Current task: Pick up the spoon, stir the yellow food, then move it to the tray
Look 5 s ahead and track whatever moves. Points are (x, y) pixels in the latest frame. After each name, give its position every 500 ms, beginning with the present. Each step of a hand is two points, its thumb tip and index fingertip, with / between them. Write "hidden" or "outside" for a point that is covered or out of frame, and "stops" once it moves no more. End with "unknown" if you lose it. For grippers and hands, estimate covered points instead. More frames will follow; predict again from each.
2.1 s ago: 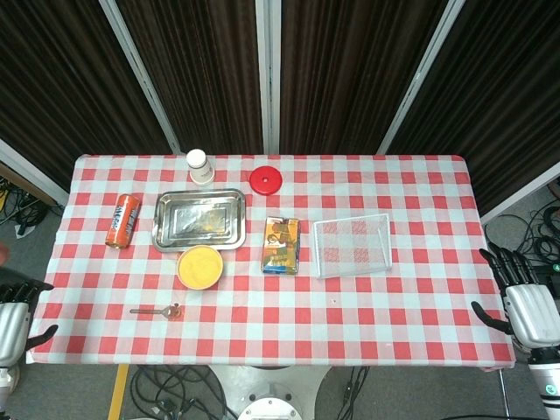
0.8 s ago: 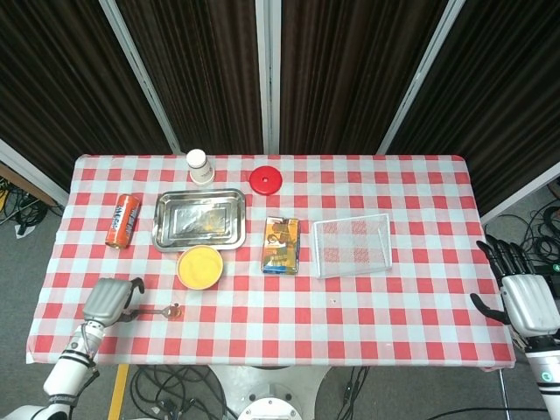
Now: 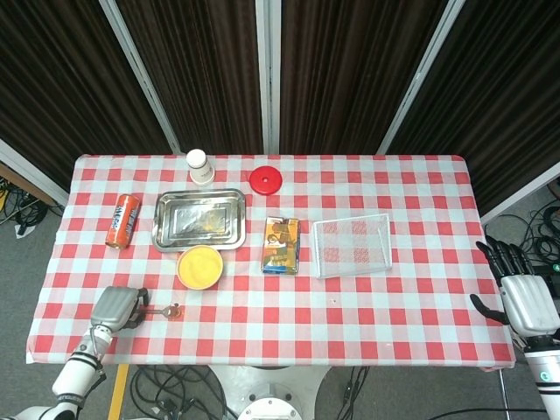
metal spoon: (158, 312) (157, 314) (158, 285) (181, 263) (189, 261) (187, 261) (186, 262) (186, 262) (186, 261) (183, 259) (182, 256)
left robot hand: (140, 314)/(146, 304) (143, 315)/(146, 307) (142, 284)/(145, 277) (165, 260)/(169, 254) (173, 259)/(177, 252) (171, 257)/(175, 251) (172, 258)/(176, 251) (172, 258)/(177, 251) (172, 259)/(176, 252) (172, 257)/(176, 251) (175, 254)/(181, 247)
right robot hand: (471, 295)/(477, 242) (472, 296)/(478, 243) (476, 296)/(483, 242) (479, 295)/(487, 241) (481, 294)/(489, 241) stops

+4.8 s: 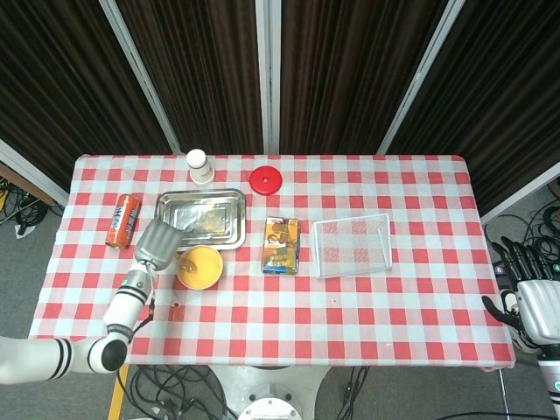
metal spoon: (178, 258) (186, 255) (194, 258) (201, 264) (193, 262) (185, 257) (189, 257) (196, 262) (199, 266) (194, 263) (190, 261)
left robot hand: (172, 255)/(177, 249) (180, 253)/(186, 246) (187, 253)/(194, 247) (193, 260)/(200, 254) (183, 258)/(190, 251) (177, 254)/(184, 247) (182, 255)/(189, 247) (190, 259)/(197, 251) (191, 263)/(198, 256) (184, 260)/(192, 253) (180, 256)/(187, 249)

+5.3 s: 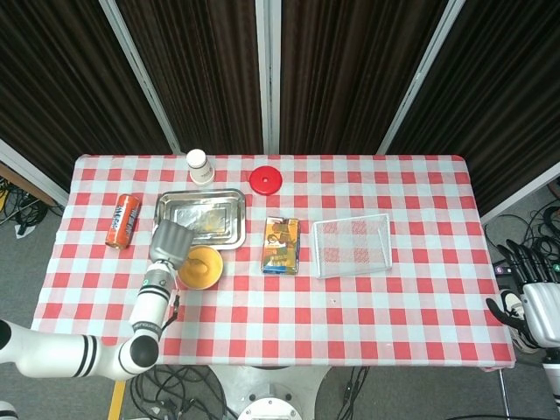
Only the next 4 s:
metal spoon: (189, 261) (188, 256) (192, 250) (197, 251) (199, 254) (200, 254) (199, 249) (195, 234) (192, 224)
left robot hand: (178, 255)/(185, 248) (180, 251)/(187, 244) (185, 245)/(192, 237) (191, 246)/(199, 237) (193, 250)/(201, 242) (194, 249)/(202, 242) (190, 245)/(196, 237) (181, 233)/(186, 224) (177, 224)/(181, 215)

